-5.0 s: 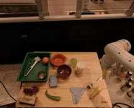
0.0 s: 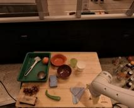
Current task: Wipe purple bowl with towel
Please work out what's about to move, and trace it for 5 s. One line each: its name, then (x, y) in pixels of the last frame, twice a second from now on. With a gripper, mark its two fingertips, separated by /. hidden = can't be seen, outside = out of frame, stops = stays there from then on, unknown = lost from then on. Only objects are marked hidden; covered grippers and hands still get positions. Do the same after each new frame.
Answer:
blue-gray towel: (77, 94) (77, 94) (77, 94) (77, 94) (77, 94) (77, 94) (77, 94) (77, 94) (77, 94) (77, 94) (77, 97)
robot's right gripper: (95, 103)/(88, 86) (93, 103)/(86, 87) (91, 103)/(84, 87) (90, 103)/(83, 88) (90, 104)/(83, 89) (90, 104)/(83, 89) (91, 104)/(83, 89) (91, 104)/(83, 89) (89, 103)/(82, 88) (88, 102)/(80, 88) (83, 97)/(81, 92)

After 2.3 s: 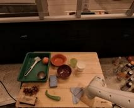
blue-gray towel: (77, 94) (77, 94) (77, 94) (77, 94) (77, 94) (77, 95) (77, 99) (77, 96) (76, 94) (75, 92) (74, 90)
robot's right gripper: (90, 104)/(83, 89) (90, 104)/(83, 89) (91, 104)/(83, 89) (90, 104)/(83, 89) (89, 103)/(81, 88) (85, 99)/(80, 90) (83, 95)/(82, 94) (82, 95)/(81, 94) (82, 94)/(82, 93) (83, 91)/(82, 90) (83, 88)/(83, 87)

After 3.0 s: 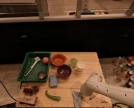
blue-gray towel: (77, 99) (77, 96) (76, 94) (75, 92) (74, 90) (73, 88) (73, 86) (72, 84) (71, 82) (70, 80) (70, 79)
robot's right gripper: (83, 95)/(82, 94) (82, 95)/(81, 94) (82, 94)/(82, 93) (83, 91)/(82, 90) (83, 88)/(83, 87) (83, 85)/(82, 84) (81, 82)/(80, 82) (79, 80)/(78, 79) (77, 77)/(76, 77) (75, 75)/(75, 75) (74, 75)/(74, 74)

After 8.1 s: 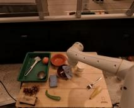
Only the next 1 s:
blue-gray towel: (68, 72) (65, 70) (62, 71)
robot's right gripper: (72, 67)/(71, 67) (69, 64)/(69, 64) (64, 65)/(64, 65)

